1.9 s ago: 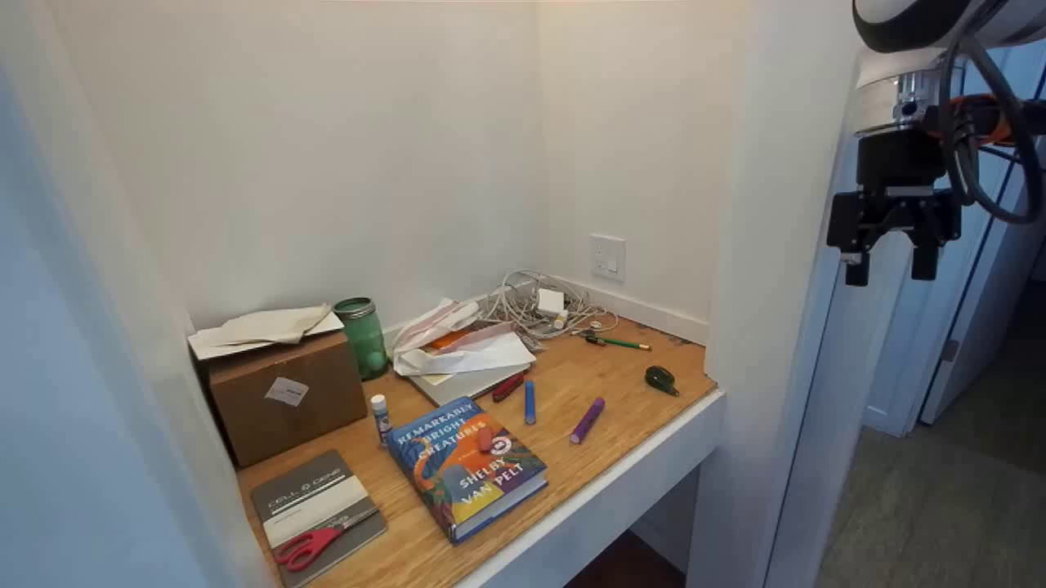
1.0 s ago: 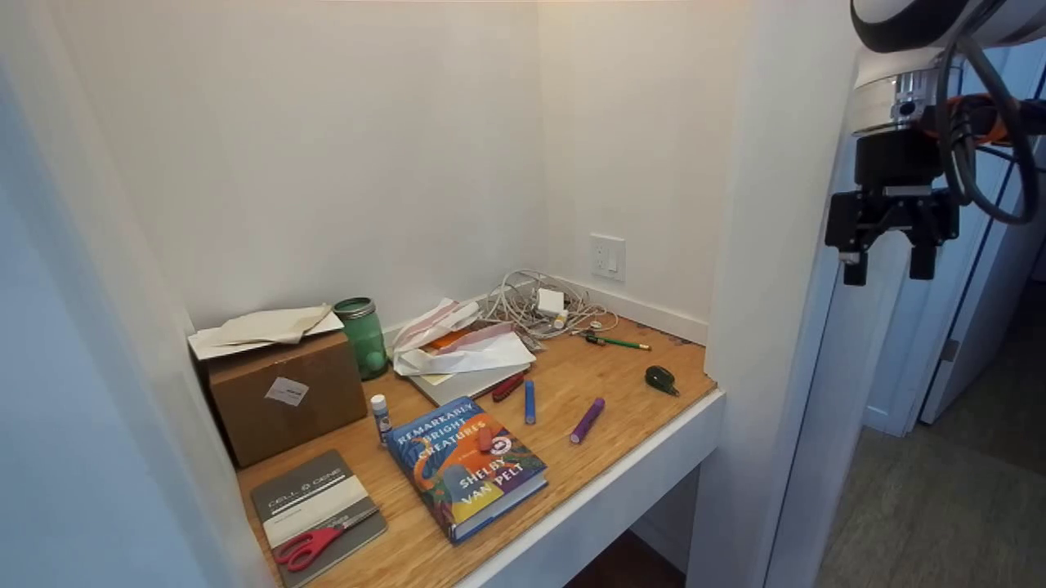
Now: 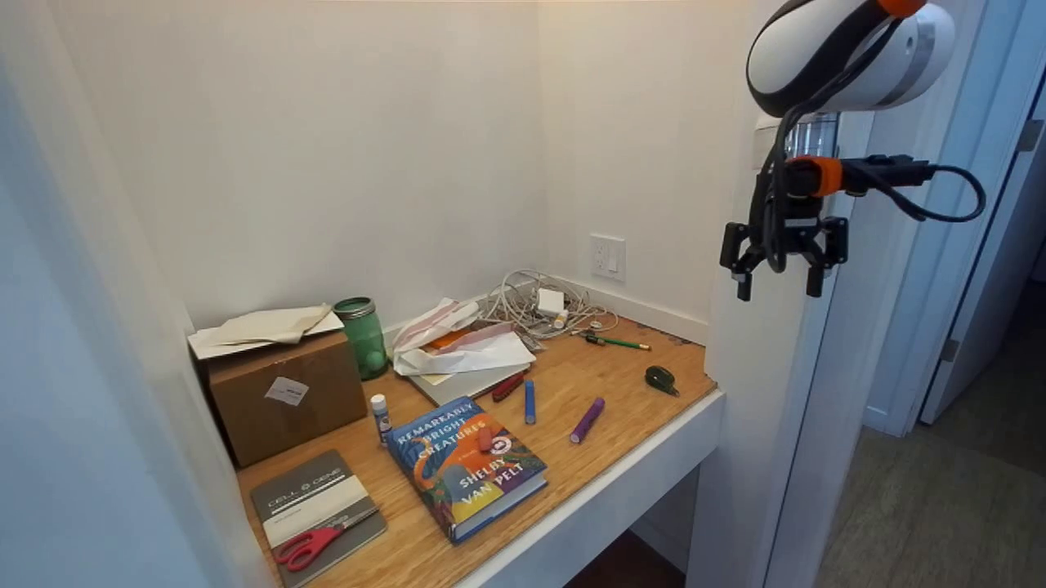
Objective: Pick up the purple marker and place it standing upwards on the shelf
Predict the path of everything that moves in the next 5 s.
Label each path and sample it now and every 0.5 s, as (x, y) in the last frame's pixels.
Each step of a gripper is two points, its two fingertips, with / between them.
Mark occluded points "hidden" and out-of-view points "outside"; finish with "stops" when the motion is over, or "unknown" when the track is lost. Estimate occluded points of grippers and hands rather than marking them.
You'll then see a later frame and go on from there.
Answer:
gripper: (813, 294)/(749, 299) (777, 303)/(717, 306) (773, 302)/(714, 305) (739, 304)/(683, 303) (693, 334)/(641, 323) (676, 350)/(627, 337) (675, 348)/(625, 335) (651, 362)/(604, 346) (634, 382)/(589, 363) (624, 393)/(582, 371) (625, 394)/(582, 373)

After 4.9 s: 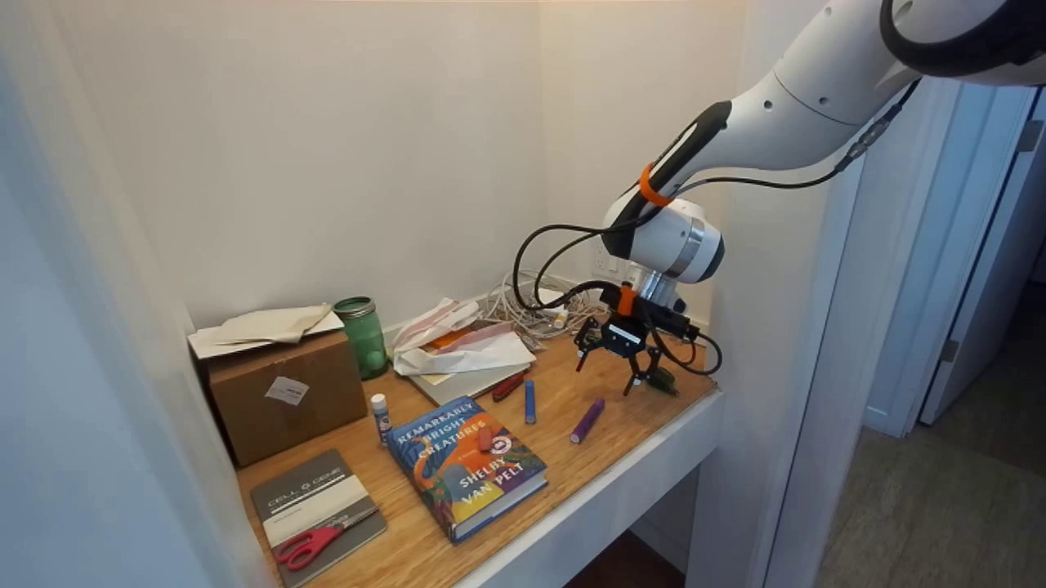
gripper: (625, 394)/(582, 373) (625, 394)/(582, 373) (627, 399)/(583, 378) (621, 408)/(577, 387) (620, 413)/(576, 392) (607, 418)/(582, 406) (606, 419)/(583, 407) (608, 411)/(577, 395) (599, 410)/(591, 405) (598, 408)/(591, 404) (594, 387)/(587, 383)

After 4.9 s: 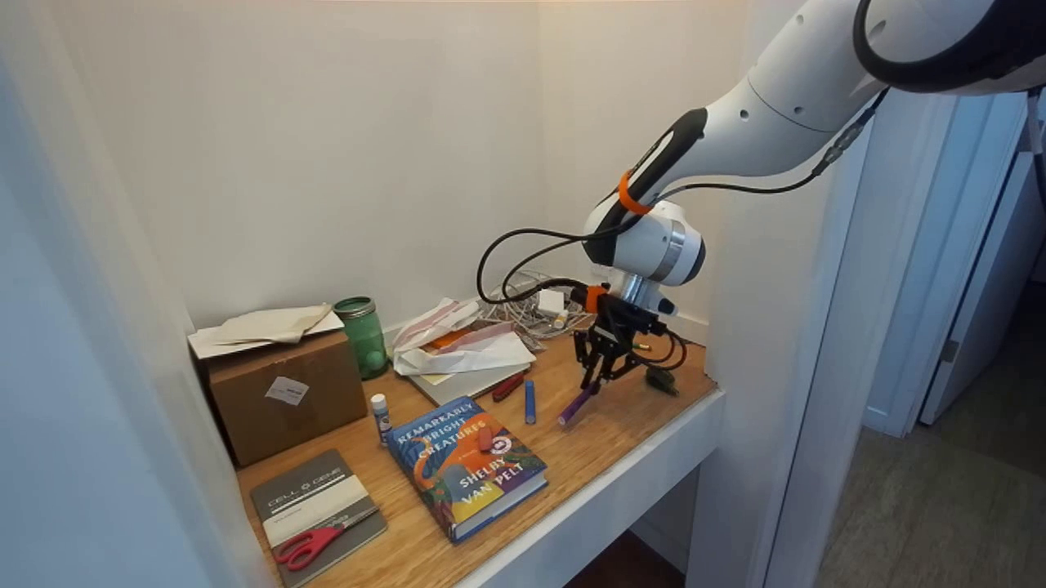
purple marker: (577, 405) (580, 395) (584, 385) (585, 379) (582, 373) (588, 369) (598, 367) (603, 364) (609, 359) (616, 355) (622, 352)
gripper: (595, 393)/(587, 389) (597, 377)/(590, 373) (600, 370)/(592, 366) (608, 359)/(600, 355) (596, 355)/(588, 351) (601, 352)/(593, 349) (612, 348)/(604, 345) (613, 345)/(605, 343) (618, 343)/(611, 340) (627, 338)/(620, 335) (632, 333)/(624, 331)

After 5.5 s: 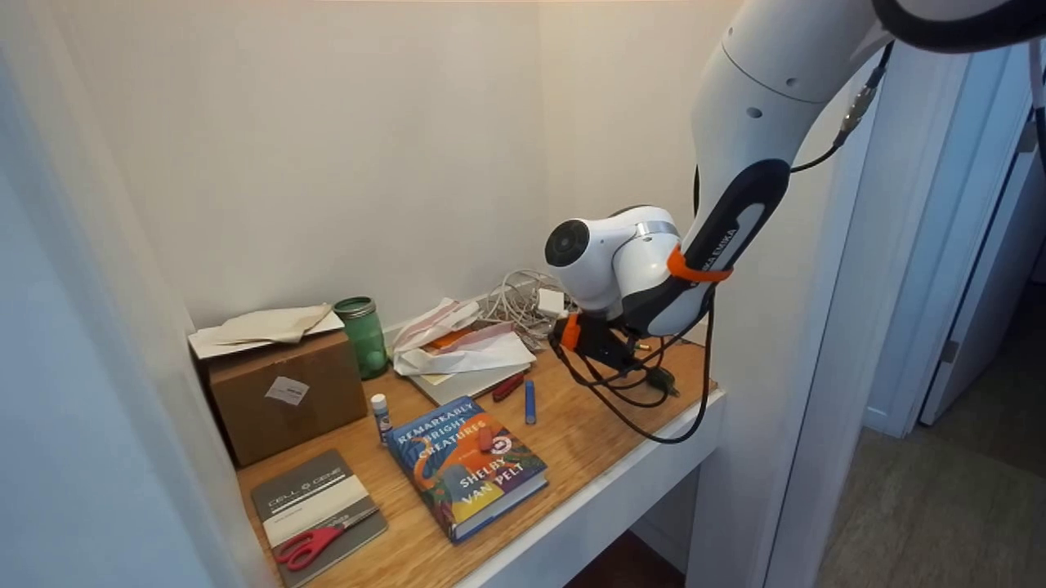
gripper: (635, 335)/(628, 332) (638, 334)/(631, 331) (638, 335)/(631, 333) (638, 335)/(631, 333) (640, 334)/(633, 331) (642, 333)/(636, 330) (643, 332)/(635, 329) (649, 339)/(627, 330) (656, 342)/(619, 326) (653, 335)/(617, 319) (659, 316)/(620, 302)

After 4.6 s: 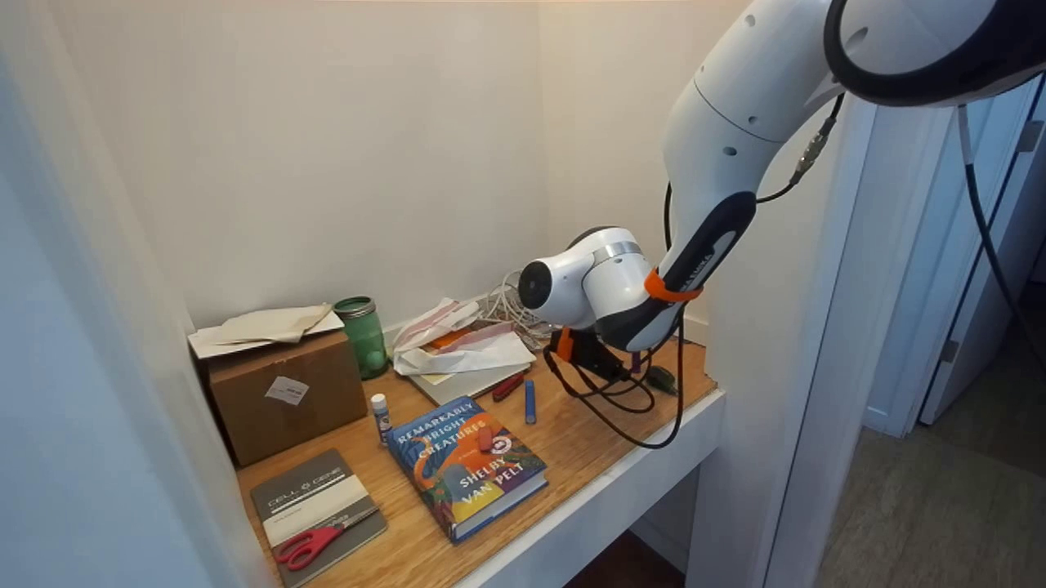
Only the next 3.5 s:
gripper: (652, 331)/(615, 316) (661, 313)/(623, 300) (668, 299)/(624, 293) (677, 291)/(628, 293) (685, 301)/(635, 309) (690, 306)/(639, 318) stops

